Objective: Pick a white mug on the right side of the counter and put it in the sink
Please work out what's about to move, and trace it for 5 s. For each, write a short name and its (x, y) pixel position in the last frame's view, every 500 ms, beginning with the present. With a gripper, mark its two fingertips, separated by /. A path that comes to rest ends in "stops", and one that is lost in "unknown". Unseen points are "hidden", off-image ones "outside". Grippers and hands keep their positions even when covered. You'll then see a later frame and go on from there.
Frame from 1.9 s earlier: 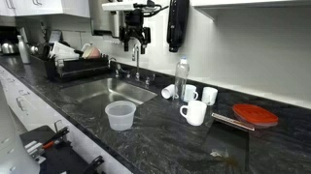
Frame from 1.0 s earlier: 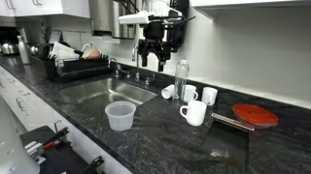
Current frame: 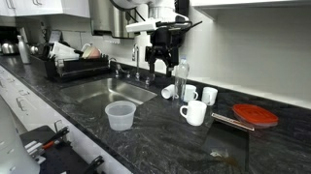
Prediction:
gripper: (169, 77)/(153, 73) (179, 89)/(161, 84) (183, 92)/(165, 87) (183, 92)/(164, 87) (174, 94)/(159, 87) (175, 97)/(162, 91) (183, 104)/(168, 99) (197, 99)/(180, 95) (200, 99)/(183, 96) (195, 101)/(179, 97) (197, 103)/(181, 98)

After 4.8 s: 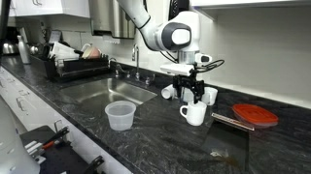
white mug: (194, 113) (194, 113) (195, 115) (195, 116) (197, 117) (198, 116) (194, 113) (183, 106) (169, 97) (154, 88) (143, 87)
gripper: (195, 103)/(180, 98) (197, 107)/(181, 101) (194, 116)/(185, 112) (191, 114)/(189, 113) (191, 113)/(190, 112) (194, 113)/(193, 112) (191, 108)/(189, 107) (178, 104)/(177, 103) (166, 94)/(165, 94) (150, 85)/(149, 85) (139, 86)/(138, 86)

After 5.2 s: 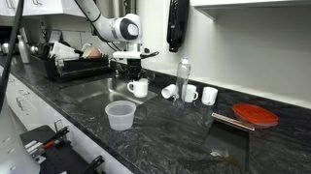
white mug: (139, 88) (137, 91) (135, 94) (129, 99) (127, 104) (129, 108) stops
gripper: (135, 87)/(134, 87) (131, 93)/(129, 93) (131, 93)/(129, 93) (124, 98)/(123, 98) (123, 103)/(122, 103) (127, 108)/(126, 108) (129, 108)/(128, 107) (132, 107)/(124, 106) (133, 98)/(120, 97) (131, 89)/(116, 88) (129, 84)/(113, 83)

